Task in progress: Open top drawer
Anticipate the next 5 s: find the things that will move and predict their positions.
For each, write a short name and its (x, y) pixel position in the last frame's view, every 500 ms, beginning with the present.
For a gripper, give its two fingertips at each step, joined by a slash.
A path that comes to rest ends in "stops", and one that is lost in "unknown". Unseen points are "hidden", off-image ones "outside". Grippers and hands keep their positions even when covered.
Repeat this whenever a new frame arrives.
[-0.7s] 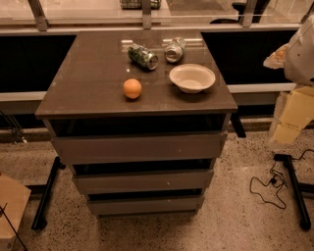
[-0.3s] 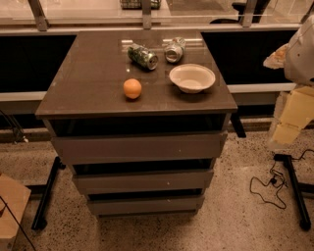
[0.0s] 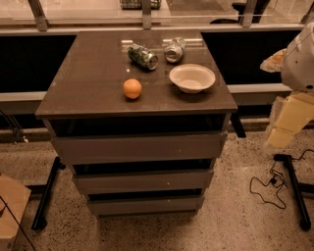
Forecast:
gray top drawer: (139, 141) (139, 141) (139, 141) (139, 141) (139, 141) (139, 141) (139, 141) (139, 142) (139, 144) (139, 148) (139, 151)
gripper with yellow fingers: (261, 67)/(270, 150) (241, 74)/(243, 149) (228, 84)/(225, 154) (218, 96)/(213, 161) (208, 108)/(200, 168) (200, 120)/(188, 174) (192, 124)/(179, 171) (186, 127)/(176, 166) (183, 133)/(177, 158) (180, 142)/(177, 159) (180, 138)/(177, 168)

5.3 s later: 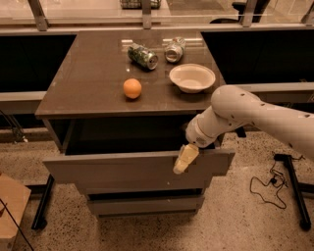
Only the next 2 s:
gray top drawer: (139, 151) (139, 151) (139, 153) (139, 157) (139, 163)
gripper with yellow fingers: (181, 128)/(177, 171) (192, 137)/(187, 185) (196, 147)/(192, 187) (195, 158)/(193, 187) (194, 168)/(195, 194)

